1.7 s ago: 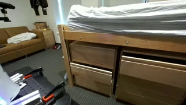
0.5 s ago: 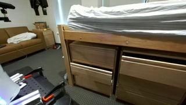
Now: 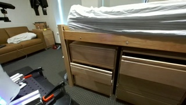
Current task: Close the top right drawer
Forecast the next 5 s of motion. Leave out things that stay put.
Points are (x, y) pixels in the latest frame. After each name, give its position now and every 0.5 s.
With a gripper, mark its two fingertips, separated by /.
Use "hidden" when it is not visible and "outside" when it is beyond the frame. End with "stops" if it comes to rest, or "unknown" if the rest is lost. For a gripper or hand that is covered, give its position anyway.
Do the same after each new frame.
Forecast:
black robot gripper: (37, 15)/(45, 15) (53, 10)/(58, 7) outside (75, 9)/(78, 4) (78, 28)/(80, 22) (87, 47)/(89, 44) (96, 49)/(99, 48) (97, 61)/(103, 58) (99, 73)/(107, 68) (99, 70)/(107, 64) (103, 69)/(109, 62)

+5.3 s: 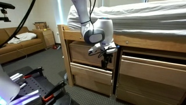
wooden drawer: (155, 70) (155, 70) (155, 70) (149, 67) (133, 60) stops
black robot gripper: (105, 69)/(110, 63) (116, 76)/(124, 69) (137, 87)/(147, 77) (156, 99)/(167, 87) outside outside (155, 104)/(169, 98) (128, 87)/(139, 83) (121, 84)/(130, 79) (114, 74)/(121, 70) (110, 63)/(115, 60)

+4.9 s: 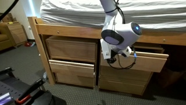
black robot gripper: (109, 63)/(114, 60) (112, 63)/(116, 60) (111, 63)/(115, 61) (109, 64)/(112, 61) (107, 64)/(110, 61) (112, 60)/(115, 58) (116, 57)/(118, 55) (116, 55)/(118, 54) (115, 55)/(118, 54) (115, 58)/(118, 56) (115, 60)/(118, 58)

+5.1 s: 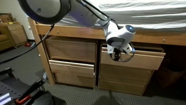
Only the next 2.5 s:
black robot gripper: (115, 61)/(118, 59) (111, 68)/(113, 66) (112, 66)/(114, 64) (107, 61)/(109, 59) (103, 58)/(104, 56) (101, 60)/(103, 58)

